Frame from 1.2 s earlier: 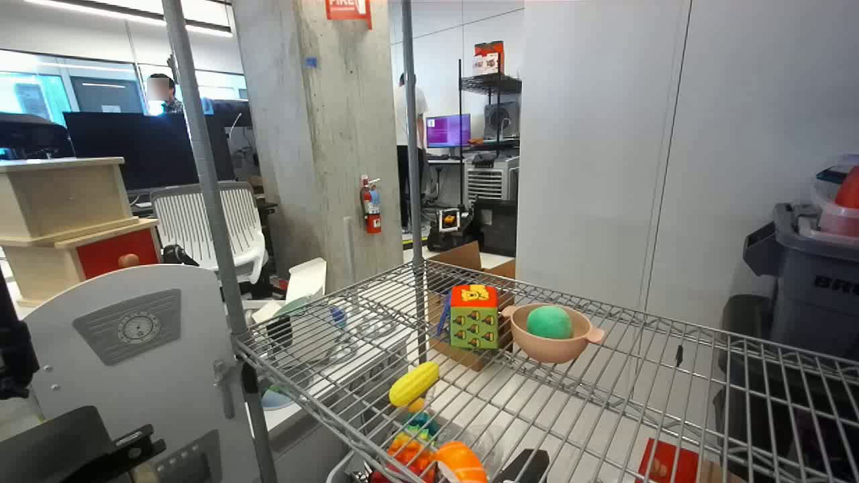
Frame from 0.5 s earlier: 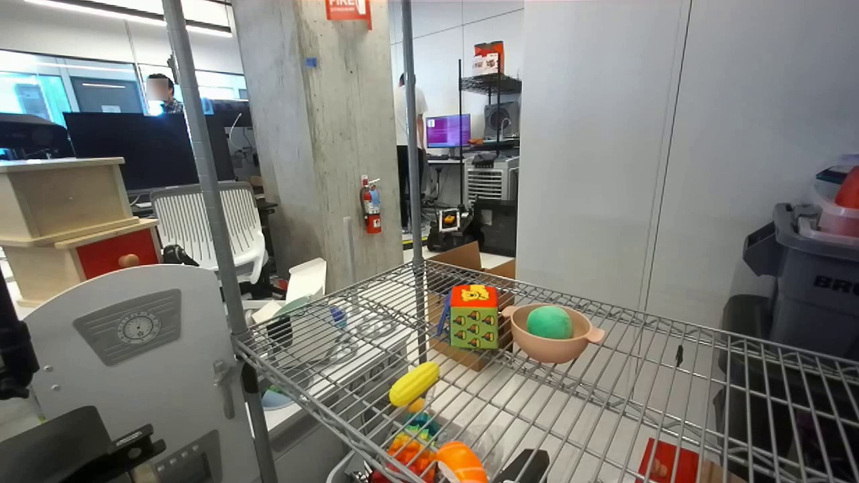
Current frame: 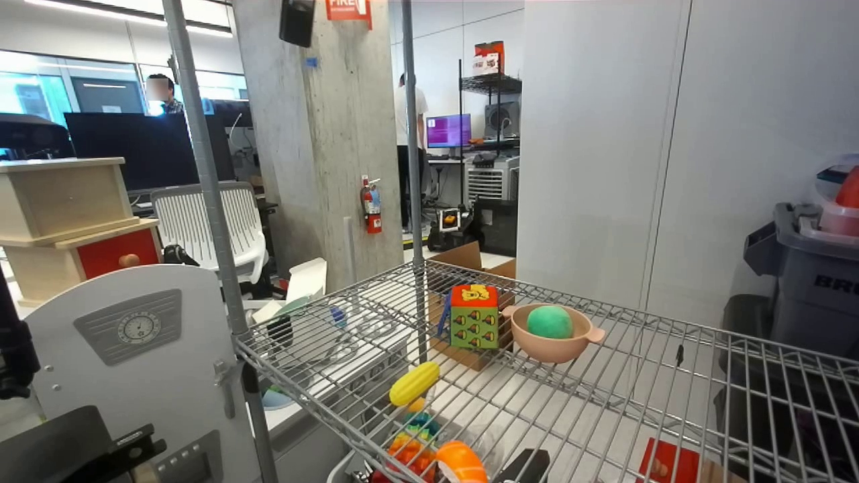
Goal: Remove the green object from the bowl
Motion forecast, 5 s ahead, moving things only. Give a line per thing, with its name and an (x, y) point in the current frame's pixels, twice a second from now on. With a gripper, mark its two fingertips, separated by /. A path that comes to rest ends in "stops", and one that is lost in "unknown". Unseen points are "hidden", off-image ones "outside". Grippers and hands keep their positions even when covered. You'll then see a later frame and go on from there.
gripper: (300, 44)/(294, 43) (444, 123)/(430, 106) (477, 174)/(476, 151) (516, 227)/(526, 204) (542, 275)/(569, 258) (515, 290)/(556, 286) (509, 289)/(557, 292) (518, 304)/(573, 309) (536, 324)/(593, 321) (532, 315)/(584, 307) (514, 307)/(564, 301)

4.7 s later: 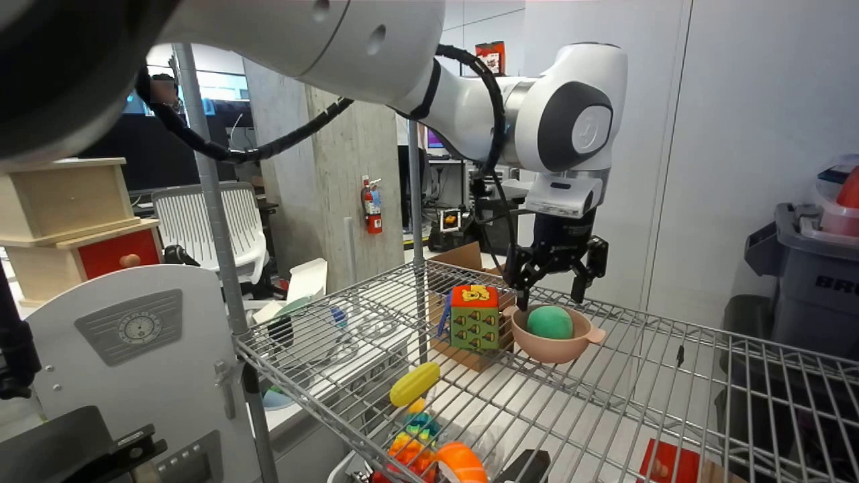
green plush ball: (549, 326) (549, 326) (549, 326) (544, 328) (539, 329) (524, 320) (491, 290) (473, 265) (488, 273) (522, 310) (542, 345)
pink bowl with handles: (552, 334) (552, 334) (552, 334) (545, 334) (537, 335) (526, 332) (513, 322) stops
colourful fabric cube: (474, 317) (474, 317) (474, 317) (471, 317) (464, 317) (455, 315) (447, 313) stops
gripper: (525, 310)/(575, 302) (513, 309)/(563, 303) (513, 319)/(563, 315) (520, 325)/(559, 323) (538, 334)/(550, 334) (534, 330)/(538, 330) (496, 291)/(500, 291) (475, 266)/(479, 267) (502, 273)/(505, 274) (537, 319)/(542, 320) (561, 337)/(567, 339)

